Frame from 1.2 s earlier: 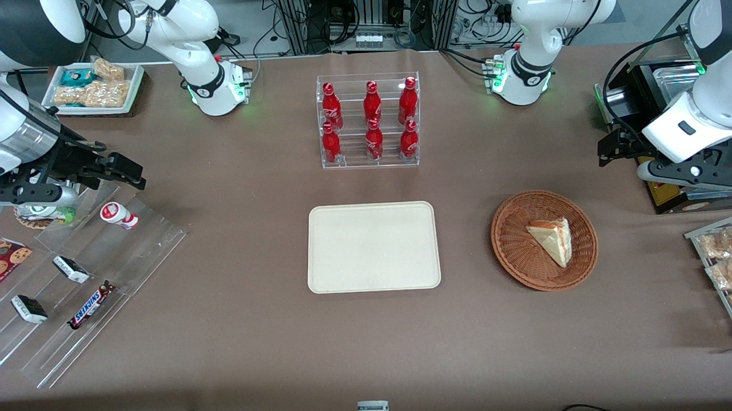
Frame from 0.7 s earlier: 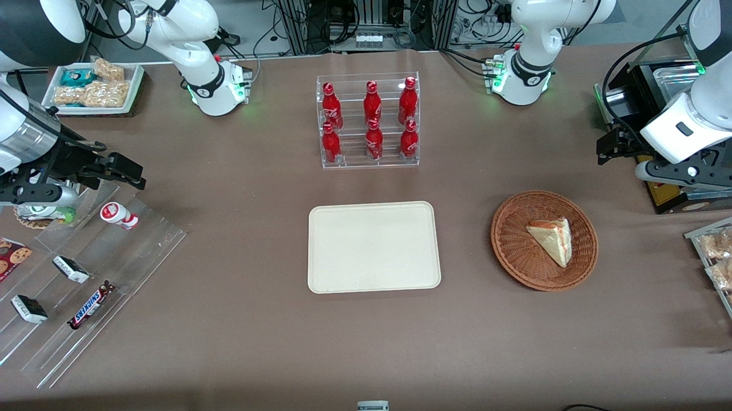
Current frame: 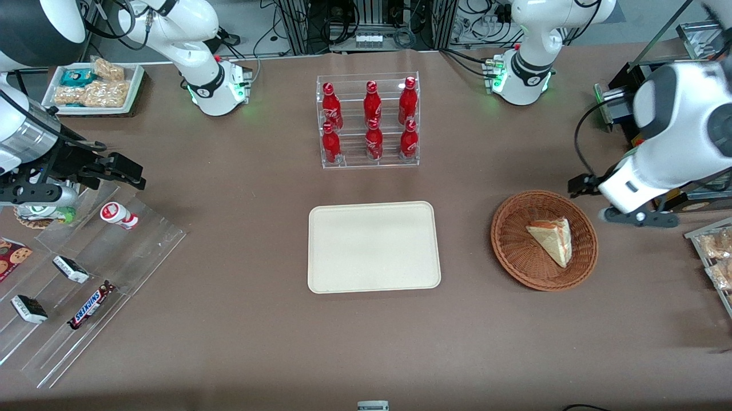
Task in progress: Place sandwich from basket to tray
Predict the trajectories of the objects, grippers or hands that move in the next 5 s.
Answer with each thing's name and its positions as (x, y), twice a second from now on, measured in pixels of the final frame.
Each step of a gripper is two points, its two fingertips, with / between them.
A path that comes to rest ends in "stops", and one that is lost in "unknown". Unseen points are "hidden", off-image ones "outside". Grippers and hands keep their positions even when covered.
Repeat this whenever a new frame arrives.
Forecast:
triangular sandwich: (552, 240) (552, 240) (552, 240) (544, 241) (484, 246) (405, 251) (377, 249) stops
gripper: (572, 195)/(612, 199) (552, 217)/(585, 214) (551, 240)/(570, 221) (551, 235)/(559, 228) (482, 237)/(488, 234) (396, 238)/(402, 237) (373, 237)/(380, 236) (373, 242)/(402, 234) (431, 241)/(467, 226) (527, 223)/(566, 213) (582, 178)/(627, 174)

